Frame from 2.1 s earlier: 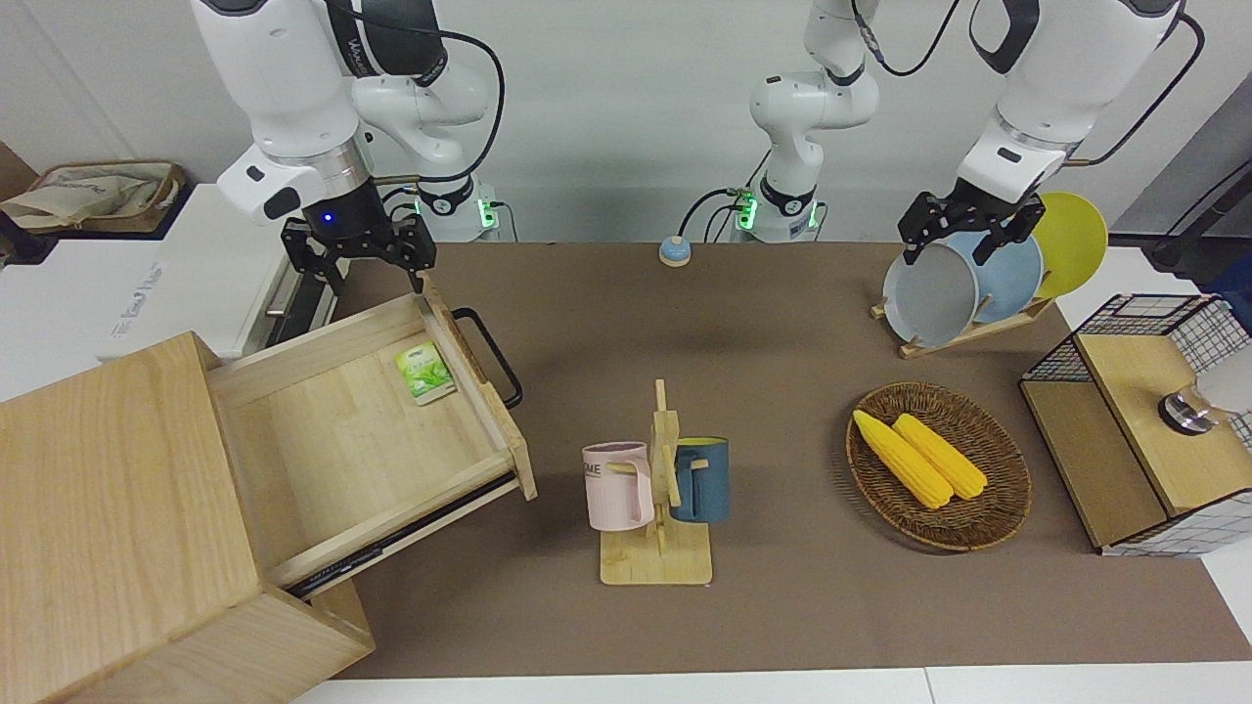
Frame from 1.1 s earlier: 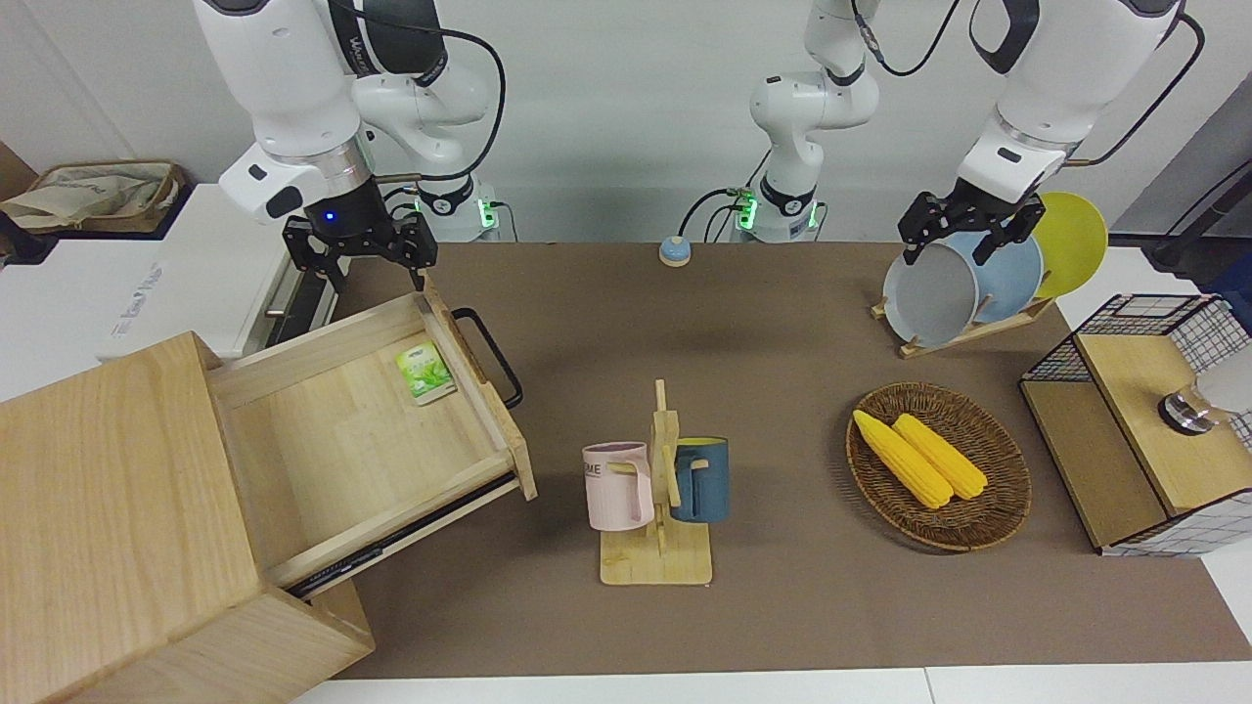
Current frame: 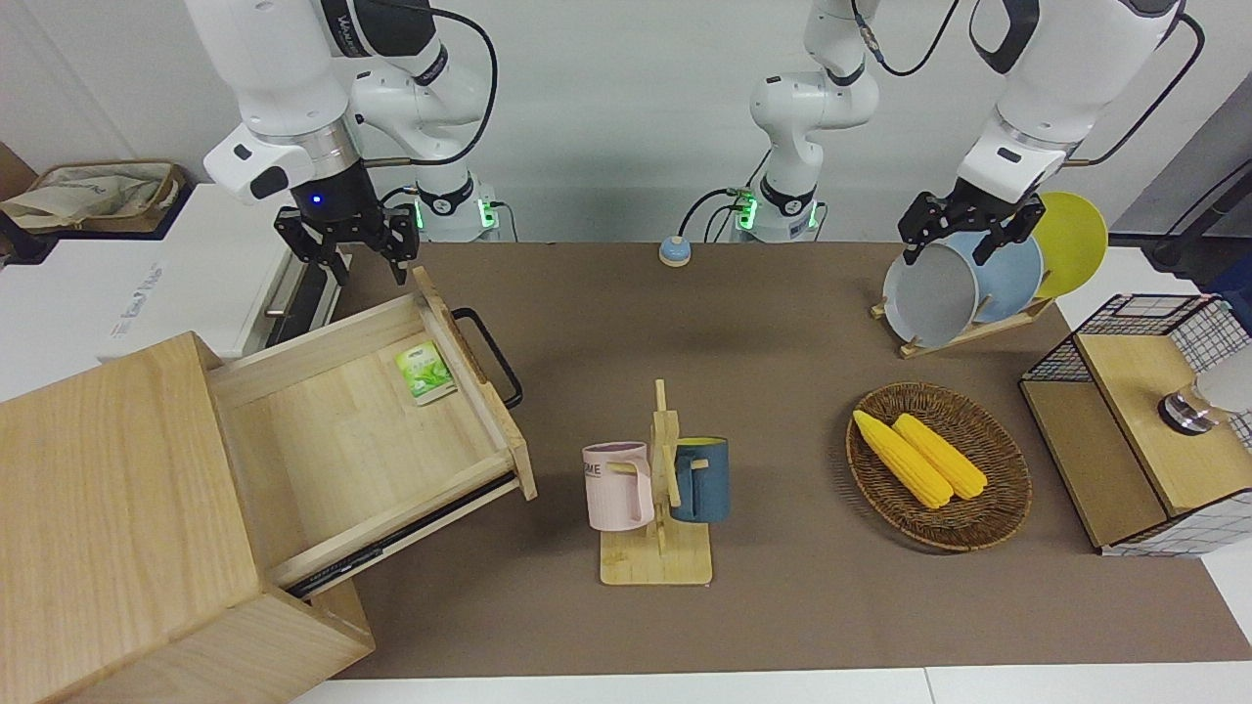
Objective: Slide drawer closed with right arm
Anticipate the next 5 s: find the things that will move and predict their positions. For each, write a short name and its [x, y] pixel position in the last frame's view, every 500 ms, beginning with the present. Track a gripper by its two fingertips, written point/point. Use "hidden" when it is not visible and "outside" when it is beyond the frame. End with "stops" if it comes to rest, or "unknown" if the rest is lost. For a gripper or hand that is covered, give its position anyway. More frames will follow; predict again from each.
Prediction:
wooden drawer with black handle: [364, 430] [364, 430] [364, 430] [364, 430] [364, 430] [364, 430] [364, 430] [362, 431] [338, 442] [292, 464] [245, 485]
small green packet: [425, 372] [425, 372] [425, 372] [425, 372] [425, 372] [425, 372] [425, 372] [423, 372] [399, 383] [352, 404] [304, 425]
robot's right gripper: [345, 279]/[402, 277] [370, 280]/[370, 280] [360, 220]/[360, 220] [473, 212]/[474, 212] [585, 280]/[585, 280] [591, 321]/[591, 321] [542, 365]/[543, 365] [516, 382]/[516, 382] [496, 394]/[496, 394] [445, 418]/[445, 418] [405, 430]/[406, 431]

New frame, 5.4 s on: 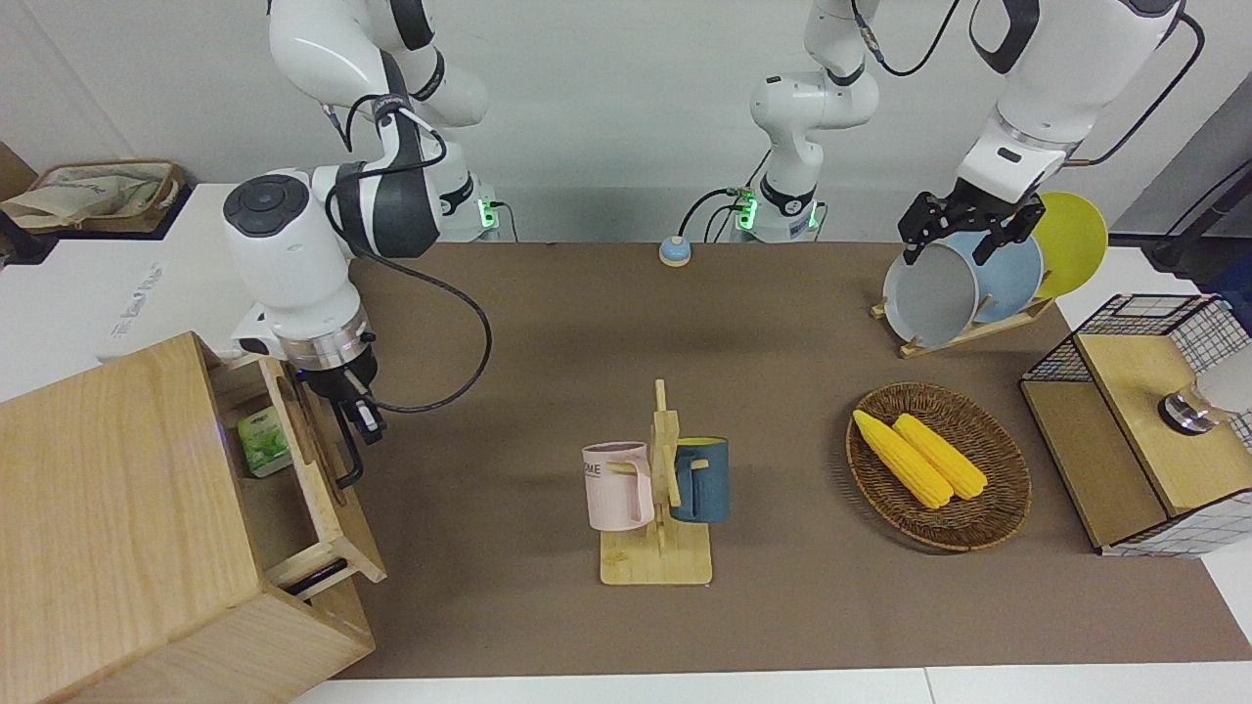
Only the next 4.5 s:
wooden drawer with black handle: [207, 503] [178, 516] [156, 526] stops
robot's right gripper: [370, 438]/[371, 439] [343, 444]/[343, 445] [326, 449]/[326, 450] [326, 449]/[327, 450] [324, 450]/[324, 450] [362, 433]/[362, 433] [421, 360]/[421, 361] [415, 303]/[416, 303] [399, 291]/[415, 291] [371, 285]/[438, 286]

